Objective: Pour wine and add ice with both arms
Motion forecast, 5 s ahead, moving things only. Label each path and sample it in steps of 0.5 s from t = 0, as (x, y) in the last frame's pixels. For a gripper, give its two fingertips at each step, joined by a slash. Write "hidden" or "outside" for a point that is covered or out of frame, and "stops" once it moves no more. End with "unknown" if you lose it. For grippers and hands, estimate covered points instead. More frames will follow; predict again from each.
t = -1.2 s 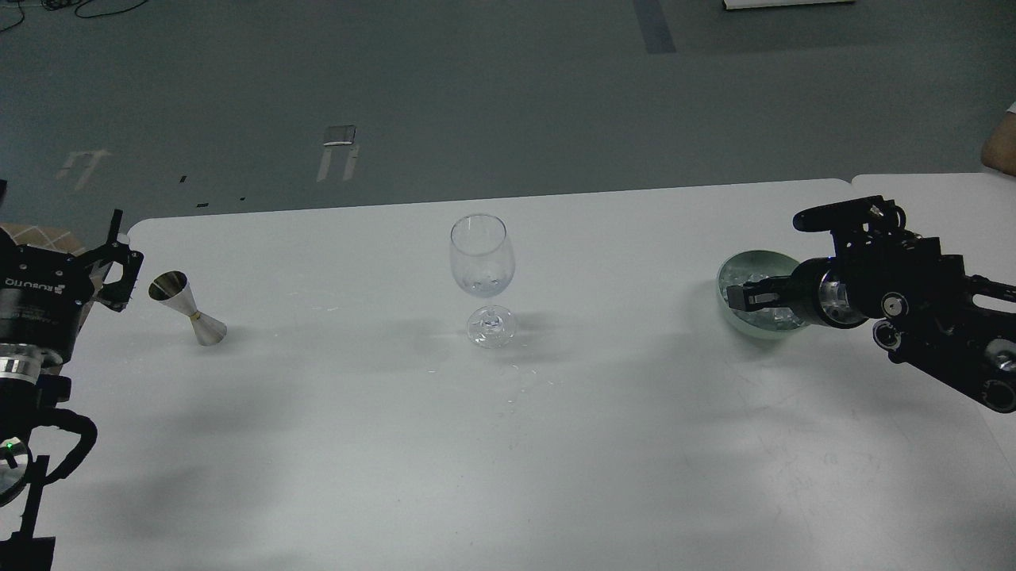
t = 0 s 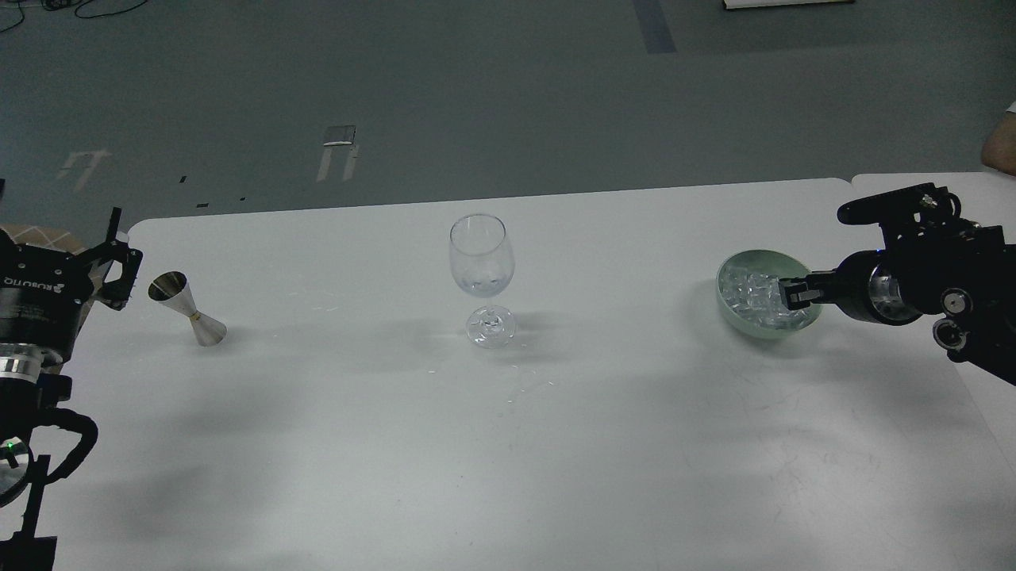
robot's right gripper: (783, 292)/(813, 285) (775, 302)/(805, 296) (766, 310)/(795, 304) (772, 309)/(784, 306) (781, 311)/(781, 311) (766, 295)/(786, 292) (775, 289)/(796, 285) (769, 294)/(790, 291) (766, 298)/(787, 295) (774, 296)/(790, 293) (776, 294)/(786, 292)

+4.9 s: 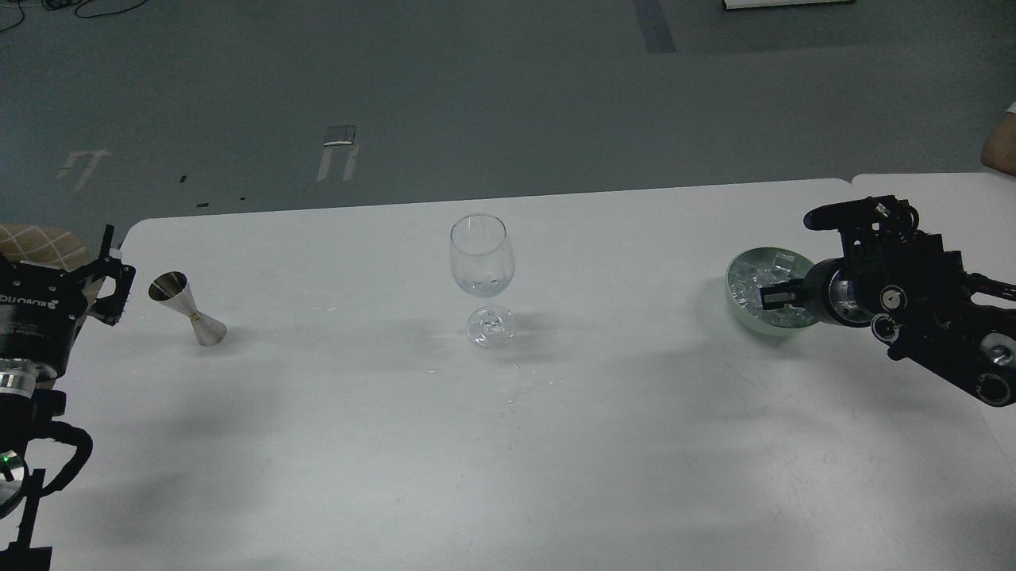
clear ice cube: (765, 290) (686, 256) (579, 213) (472, 170) (479, 190) (478, 204) (483, 270) (484, 284) stops
robot's left gripper: outside/(101, 227) outside/(100, 224) outside/(99, 221) outside/(85, 225) outside/(78, 224) outside/(77, 224) outside/(77, 224) outside/(79, 214) outside/(74, 195) (41, 142)/(136, 175) (164, 118)/(238, 157)
robot's right gripper: (778, 296)/(787, 294) (763, 239)/(773, 238) (649, 181)/(659, 179) (469, 184)/(479, 181) (476, 202)/(485, 200) (469, 219)/(490, 213) (452, 180)/(520, 168) outside outside/(704, 13) outside/(774, 27) (818, 20)/(744, 73)

